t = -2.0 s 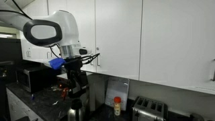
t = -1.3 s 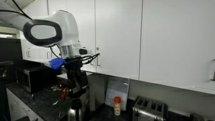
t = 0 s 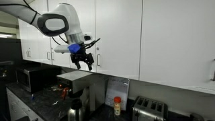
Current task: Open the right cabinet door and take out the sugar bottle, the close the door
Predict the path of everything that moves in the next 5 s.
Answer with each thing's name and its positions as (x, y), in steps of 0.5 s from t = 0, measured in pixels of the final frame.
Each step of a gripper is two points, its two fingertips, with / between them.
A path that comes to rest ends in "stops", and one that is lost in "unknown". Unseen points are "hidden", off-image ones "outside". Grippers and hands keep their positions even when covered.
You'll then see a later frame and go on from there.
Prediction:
gripper: (91, 70)/(80, 69) (93, 65)/(82, 65) (96, 60)/(86, 61) (97, 60)/(87, 61) (96, 59)/(86, 60) (97, 57)/(87, 58) (100, 58)/(90, 59) (101, 60)/(92, 60) (102, 60)/(92, 61) (101, 60)/(92, 61) (99, 61)/(94, 61)

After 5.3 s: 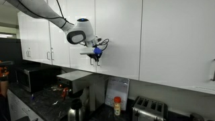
white cabinet door with lock: (119, 38) (119, 38) (118, 38) (116, 39) (114, 39) (113, 40) (111, 40) (111, 41) (110, 42) stops
gripper: (98, 61)/(96, 62) (98, 61)/(97, 62) (97, 62)/(96, 62) (94, 62)/(93, 62) (91, 63)/(90, 63) (89, 65)/(88, 65) (88, 66)/(87, 66) (88, 67)/(87, 67) (88, 68)/(87, 68) (90, 70)/(89, 70) (91, 69)/(90, 69)

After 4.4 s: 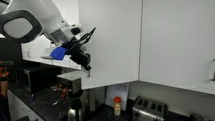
gripper: (90, 70)/(89, 70) (91, 70)/(89, 70) (93, 56)/(87, 56) (85, 56)/(75, 55) (71, 57)/(62, 56) (59, 53)/(52, 53) (58, 49)/(50, 52) (59, 49)/(50, 53) (64, 51)/(54, 55) (75, 52)/(65, 55) (85, 55)/(76, 58)

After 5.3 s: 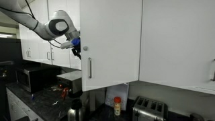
gripper: (90, 57)/(82, 59) (96, 58)/(88, 60) (103, 58)/(94, 60) (105, 58)/(97, 60) (106, 58)/(97, 59) (108, 57)/(99, 59) (110, 58)/(102, 60) (112, 56)/(104, 58) (112, 56)/(104, 57) (113, 56)/(105, 57) (112, 56)/(106, 57)

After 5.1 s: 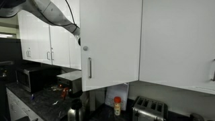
white sugar bottle with dark lid: hidden hidden hidden hidden hidden hidden hidden hidden hidden (76, 56) (71, 55)
gripper: (112, 56)/(107, 57) (112, 56)/(107, 57) (110, 56)/(106, 57) (106, 56)/(101, 57) (103, 56)/(99, 57) (101, 54)/(96, 55) (96, 54)/(91, 55) (91, 54)/(86, 56) (86, 55)/(81, 56) (78, 55)/(74, 56) (72, 53)/(68, 55)

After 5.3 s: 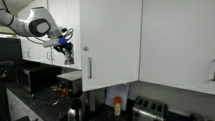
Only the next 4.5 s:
white sugar bottle with dark lid: (69, 54) (70, 56) (72, 59) (74, 64) (74, 66) stops
gripper: (71, 53)/(66, 54) (72, 55)/(67, 56) (74, 58)/(70, 59) (76, 64)/(72, 64) (77, 64)/(72, 65) (77, 63)/(68, 65) (76, 63)/(67, 65) (76, 60)/(66, 63) (74, 57)/(64, 60) (72, 52)/(64, 56)

